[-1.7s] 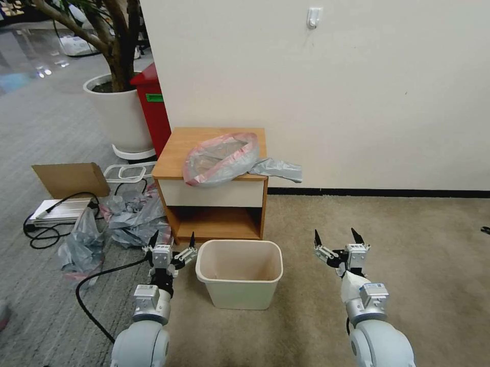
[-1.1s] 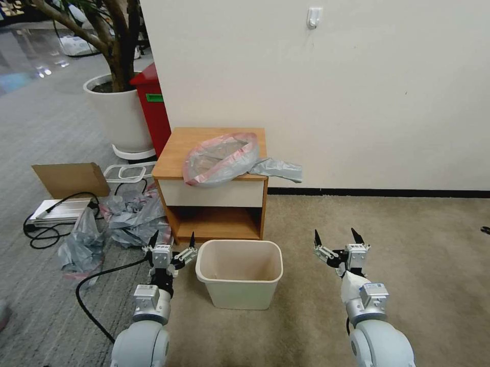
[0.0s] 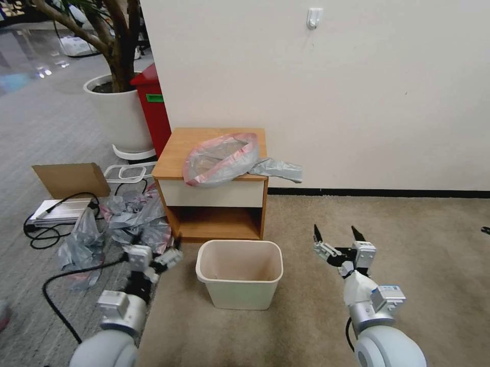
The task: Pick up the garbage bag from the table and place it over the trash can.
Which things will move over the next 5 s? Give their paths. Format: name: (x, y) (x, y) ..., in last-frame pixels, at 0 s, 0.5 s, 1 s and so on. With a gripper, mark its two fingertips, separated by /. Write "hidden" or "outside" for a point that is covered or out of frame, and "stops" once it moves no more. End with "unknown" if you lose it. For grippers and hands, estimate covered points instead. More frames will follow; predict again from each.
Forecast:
gray garbage bag with pink rim: (231, 161) (231, 161) (231, 161) (231, 161) (231, 161) (230, 161) (226, 161) (219, 173) (204, 218) (195, 259) (197, 262)
robot's left gripper: (147, 230)/(183, 234) (147, 232)/(184, 236) (133, 236)/(171, 238) (130, 242)/(168, 243) (130, 242)/(168, 243) (130, 243)/(168, 243) (130, 243)/(168, 243) (125, 241)/(163, 240) (96, 232)/(138, 226) (95, 231)/(137, 225) (99, 232)/(140, 226)
robot's right gripper: (351, 228)/(315, 227) (330, 222)/(303, 214) (294, 196)/(283, 178) (287, 180)/(279, 161) (283, 172)/(277, 159) (279, 165)/(278, 162) (274, 163)/(274, 163) (264, 181)/(264, 181) (251, 212)/(251, 212) (245, 247)/(244, 247) (251, 253)/(247, 251)

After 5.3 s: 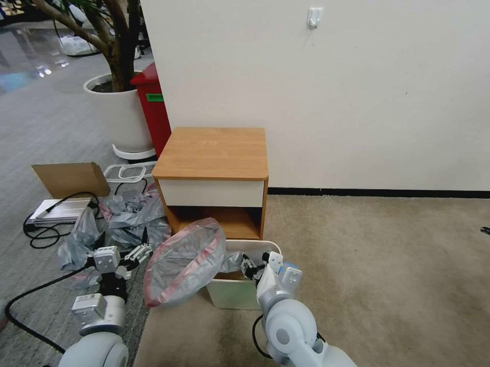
gray garbage bag with pink rim: (196, 262) (197, 262) (198, 253) (201, 253) (202, 254) (204, 256) (206, 254) (206, 254) (208, 255) (215, 256) (222, 257)
robot's left gripper: (105, 232)/(146, 227) (112, 233)/(152, 228) (119, 230)/(158, 228) (161, 218)/(195, 222) (160, 244)/(192, 247) (178, 254)/(207, 256) (182, 252)/(211, 253) (178, 254)/(205, 255) (184, 254)/(210, 256) (193, 255)/(217, 257) (205, 257)/(214, 258)
robot's right gripper: (258, 261)/(244, 256) (268, 267)/(239, 258) (273, 258)/(244, 248) (302, 239)/(275, 223) (309, 244)/(283, 227) (313, 247)/(286, 229) (316, 246)/(289, 228) (316, 246)/(289, 228) (312, 248)/(284, 230) (320, 248)/(293, 229) (320, 249)/(292, 230)

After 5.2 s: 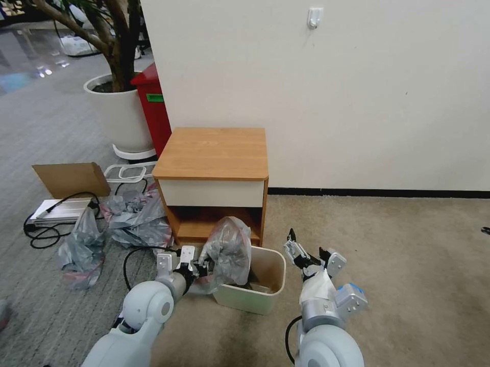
gray garbage bag with pink rim: (224, 257) (223, 254) (201, 239) (199, 239) (199, 240) (198, 240) (197, 240) (196, 240) (199, 237) (202, 234) (208, 236)
beige plastic trash can: (243, 277) (240, 270) (220, 250) (220, 252) (220, 252) (220, 253) (219, 253) (218, 252) stops
robot's left gripper: (208, 259)/(211, 259) (203, 251)/(205, 251) (181, 235)/(182, 235) (179, 235)/(180, 235) (179, 235)/(181, 235) (179, 235)/(180, 235) (179, 236)/(180, 236) (177, 236)/(178, 236) (175, 230)/(176, 230) stops
robot's right gripper: (320, 249)/(292, 230) (303, 241)/(274, 228) (246, 245)/(213, 255) (236, 243)/(203, 254) (236, 239)/(206, 247) (241, 237)/(212, 243) (233, 237)/(220, 239) (227, 238)/(227, 238) (226, 231)/(225, 231) (246, 221)/(246, 221) (266, 221)/(265, 221)

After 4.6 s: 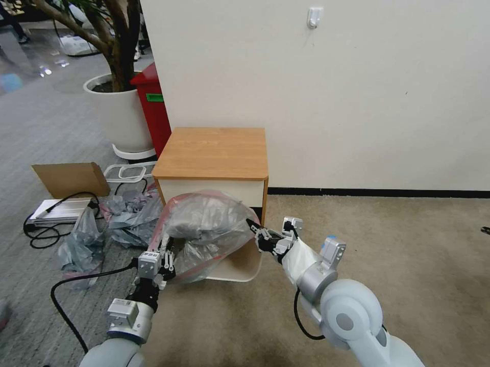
gray garbage bag with pink rim: (202, 233) (209, 237) (216, 240) (221, 244) (224, 246) (227, 247) (227, 244) (227, 242) (221, 239) stops
beige plastic trash can: (215, 251) (218, 249) (220, 247) (220, 246) (219, 247) (220, 247) (222, 245) (222, 242) (215, 239) stops
robot's left gripper: (172, 232)/(174, 232) (173, 230)/(175, 230) (177, 229)/(179, 229) (178, 233)/(179, 233) (172, 240)/(174, 240) (176, 237)/(178, 237) (180, 237)/(181, 237) (180, 235)/(182, 235) (173, 241)/(174, 240) (171, 243)/(172, 242) (174, 236)/(175, 236)
robot's right gripper: (249, 221)/(249, 221) (272, 223)/(271, 223) (279, 233)/(278, 233) (300, 232)/(282, 237) (326, 234)/(293, 243) (308, 232)/(277, 239) (312, 225)/(282, 225) (315, 231)/(288, 227) (314, 237)/(289, 228) (292, 254)/(268, 243) (275, 265)/(248, 256)

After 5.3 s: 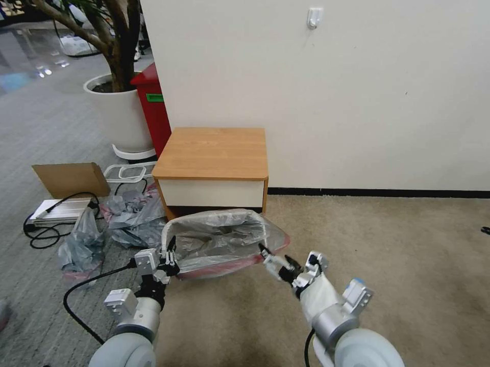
beige plastic trash can: (215, 242) (214, 238) (214, 237) (212, 237) (211, 236) (212, 233) (224, 237) (223, 240) (222, 243) (223, 244) (222, 239)
robot's left gripper: (173, 236)/(175, 236) (171, 234)/(172, 233) (172, 234)/(173, 234) (170, 236)/(171, 235) (171, 237)/(172, 237) (172, 238)/(174, 237) (185, 242)/(186, 241) (182, 243)/(183, 242) (186, 251)/(187, 251) (190, 252)/(191, 251) (190, 248)/(190, 247)
robot's right gripper: (287, 256)/(262, 244) (289, 253)/(271, 235) (280, 248)/(268, 230) (276, 239)/(273, 234) (273, 238)/(273, 238) (274, 240)/(274, 240) (283, 245)/(283, 245) (291, 242)/(288, 241) (309, 241)/(292, 232) (303, 245)/(285, 230) (296, 248)/(280, 235)

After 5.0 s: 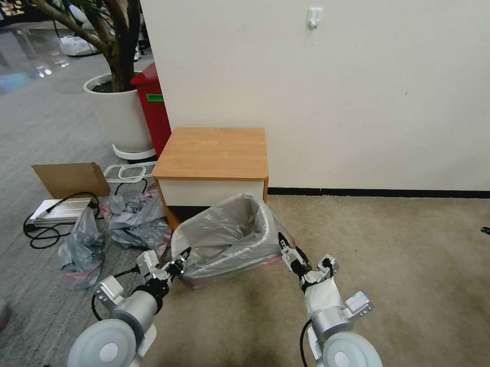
gray garbage bag with pink rim: (230, 241) (229, 241) (231, 241) (232, 244) (228, 248) (221, 256) (217, 262) (224, 265) (230, 269) (235, 274) (239, 276)
beige plastic trash can: (222, 239) (222, 239) (227, 241) (226, 243) (223, 247) (219, 256) (217, 263) (224, 266) (230, 270) (235, 275) (239, 277)
robot's left gripper: (190, 248)/(190, 247) (190, 249)/(191, 248) (192, 248)/(193, 247) (194, 248)/(195, 247) (181, 246)/(182, 245) (178, 254)/(179, 254) (177, 246)/(178, 246) (185, 245)/(186, 245) (192, 248)/(193, 249) (198, 253)/(199, 253) (202, 253)/(204, 253)
robot's right gripper: (296, 248)/(280, 235) (290, 240)/(284, 235) (289, 238)/(288, 238) (293, 244)/(292, 243) (302, 252)/(288, 246) (321, 230)/(292, 225) (263, 220)/(249, 236) (232, 264)/(232, 264) (226, 268)/(226, 268) stops

